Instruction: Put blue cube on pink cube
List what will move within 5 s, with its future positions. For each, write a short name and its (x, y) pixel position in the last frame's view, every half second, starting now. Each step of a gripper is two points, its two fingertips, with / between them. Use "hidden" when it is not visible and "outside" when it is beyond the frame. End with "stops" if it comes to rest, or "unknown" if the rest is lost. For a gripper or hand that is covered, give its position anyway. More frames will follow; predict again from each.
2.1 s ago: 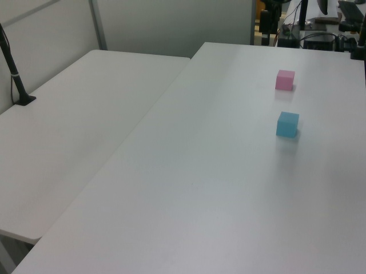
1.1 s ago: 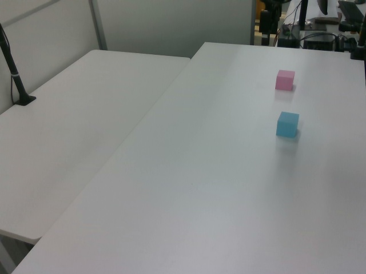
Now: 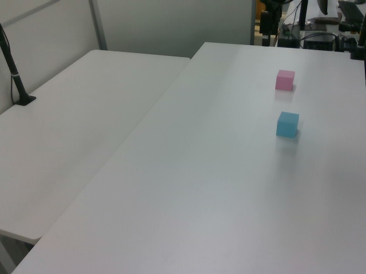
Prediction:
blue cube: (288, 124) (288, 124) (288, 124) (288, 124) (288, 124) (288, 124) (288, 120) (288, 99) (284, 71) (285, 61) (288, 52)
gripper: (274, 36)/(266, 46) (302, 42)/(298, 54) (297, 71)/(292, 83) (293, 101)/(287, 114) (293, 109)/(288, 122) (290, 117)/(285, 129) (288, 121)/(284, 130) (290, 97)/(286, 106) (284, 70)/(281, 79) (285, 57)/(284, 65) (288, 50)/(285, 57)

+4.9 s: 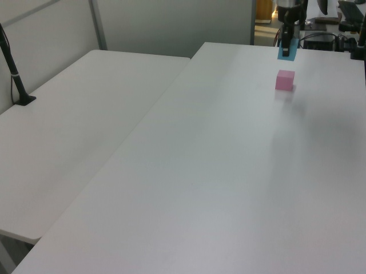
blue cube: (288, 49) (288, 58) (287, 64) (288, 63) (286, 63) stops
gripper: (288, 49)/(286, 56) (289, 57)/(285, 64) (288, 63)/(284, 70) (289, 63)/(287, 69) (286, 62)/(284, 69) (286, 62)/(283, 69) (287, 59)/(283, 69) (287, 59)/(283, 69) (290, 46)/(286, 56) (279, 31)/(273, 42) (272, 37)/(267, 48)

